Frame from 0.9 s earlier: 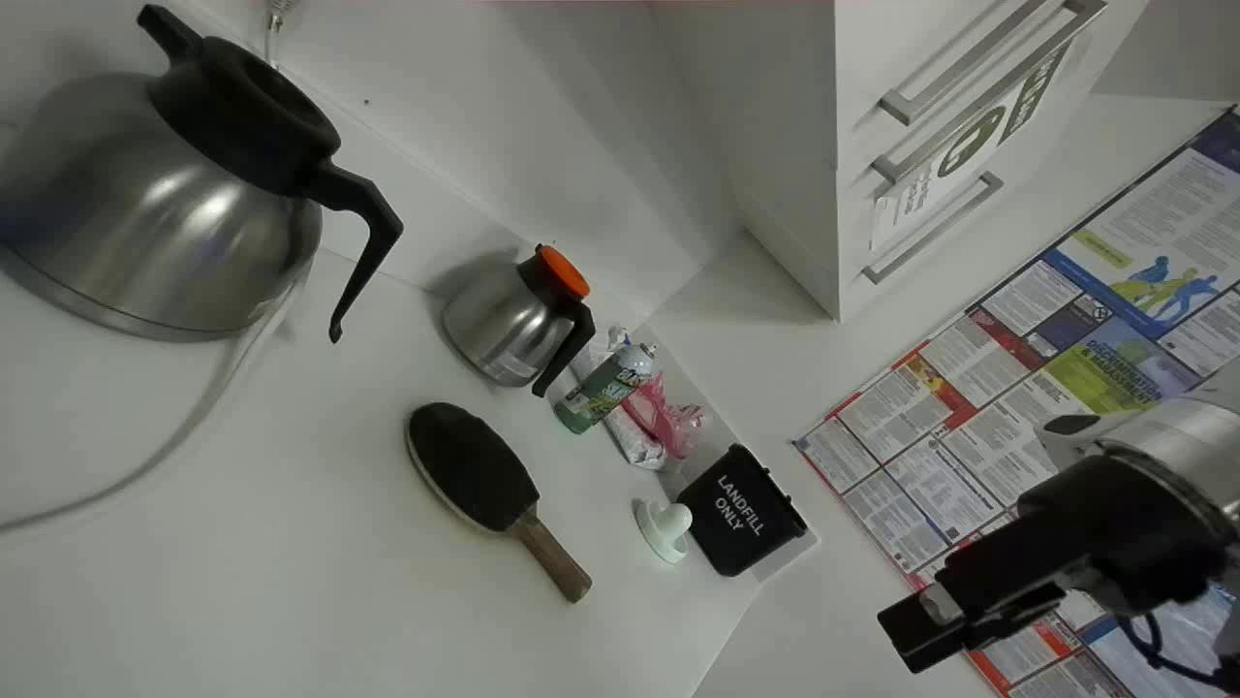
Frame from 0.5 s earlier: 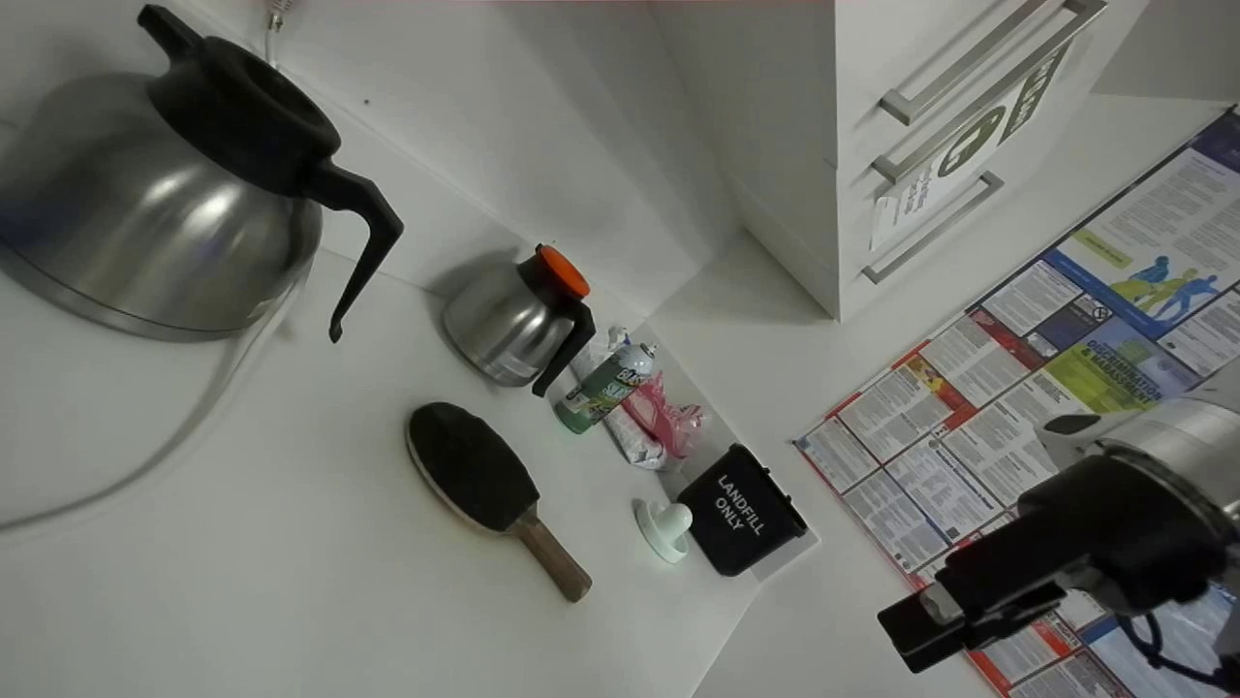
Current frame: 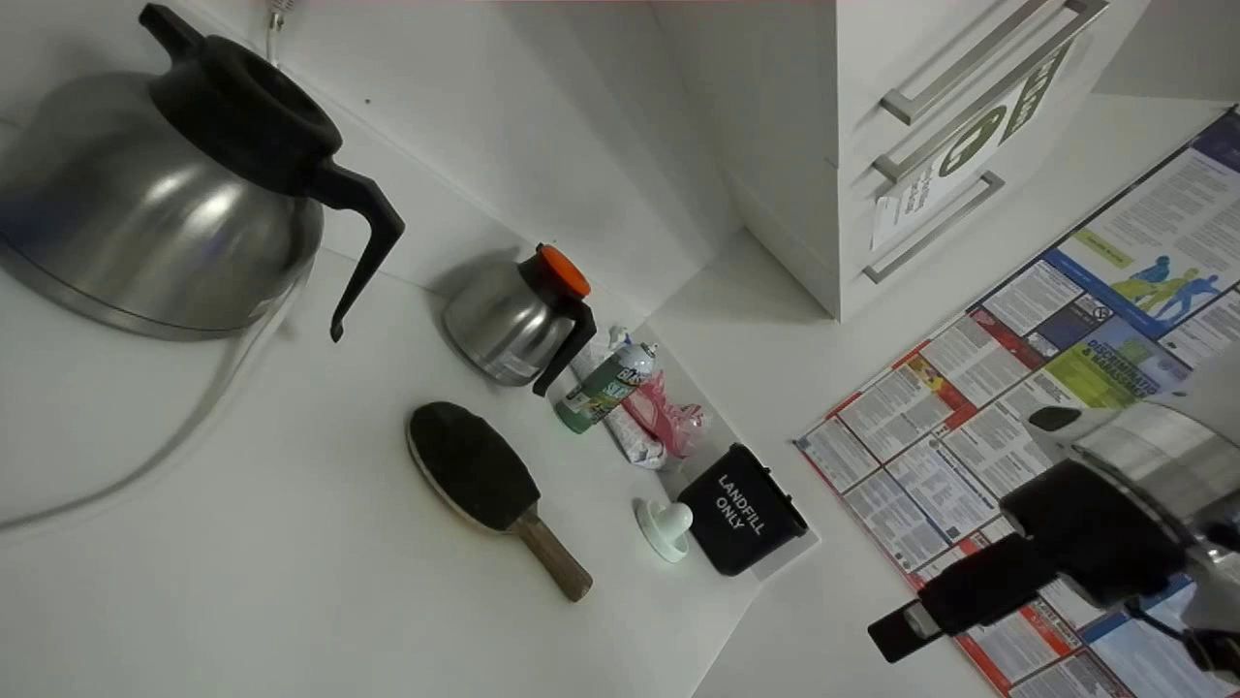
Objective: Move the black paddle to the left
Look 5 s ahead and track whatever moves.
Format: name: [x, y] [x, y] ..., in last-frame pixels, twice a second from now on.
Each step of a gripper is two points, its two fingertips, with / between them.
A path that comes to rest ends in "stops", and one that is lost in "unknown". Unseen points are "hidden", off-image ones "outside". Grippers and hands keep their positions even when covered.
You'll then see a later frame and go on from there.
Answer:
black ping-pong paddle: [494, 493] [494, 493] [494, 493] [494, 493] [494, 493] [494, 493] [497, 481] [473, 454] [495, 423] [524, 394] [530, 378]
gripper: [895, 635]/[877, 643] [874, 612]/[860, 645] [798, 561]/[787, 602] [676, 521]/[662, 562] [603, 494]/[583, 526] [563, 519]/[540, 550] [550, 526]/[538, 541] [534, 510]/[525, 521] [564, 443]/[552, 450] [583, 435]/[565, 435] [577, 424]/[553, 413]

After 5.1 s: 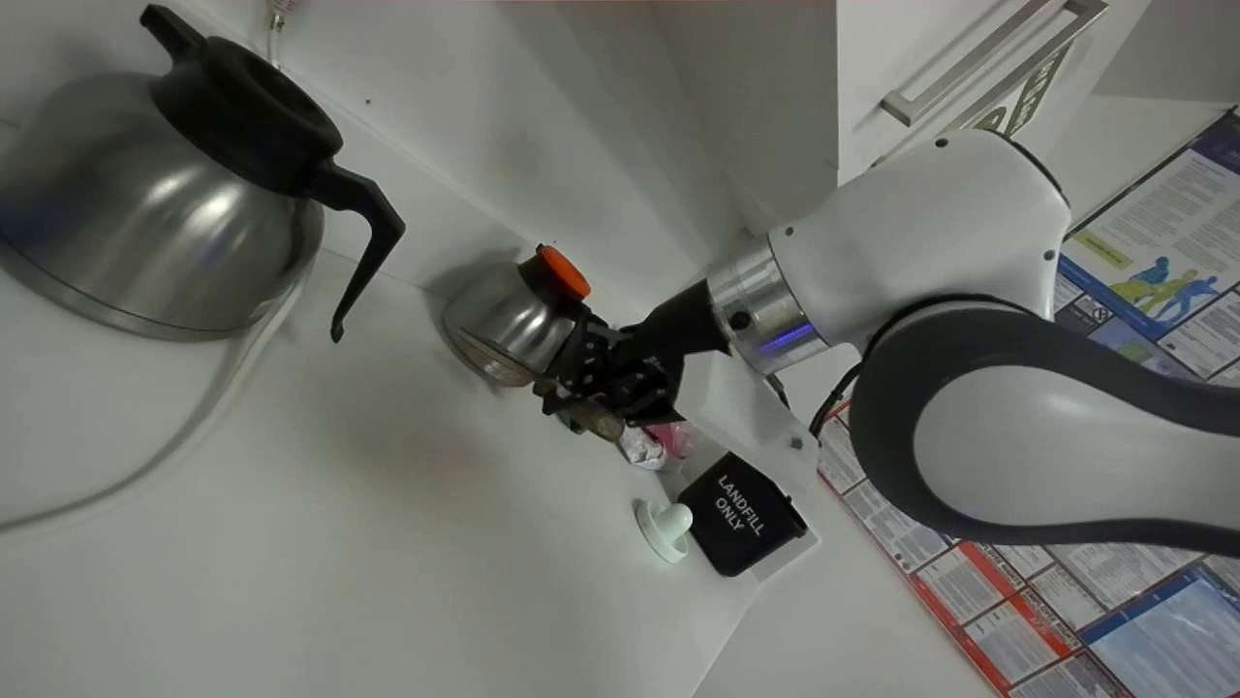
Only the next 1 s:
black ping-pong paddle: [531, 376] [458, 392] [411, 418]
gripper: [571, 419]/[548, 406] [471, 439]/[442, 420] [438, 443]/[387, 411]

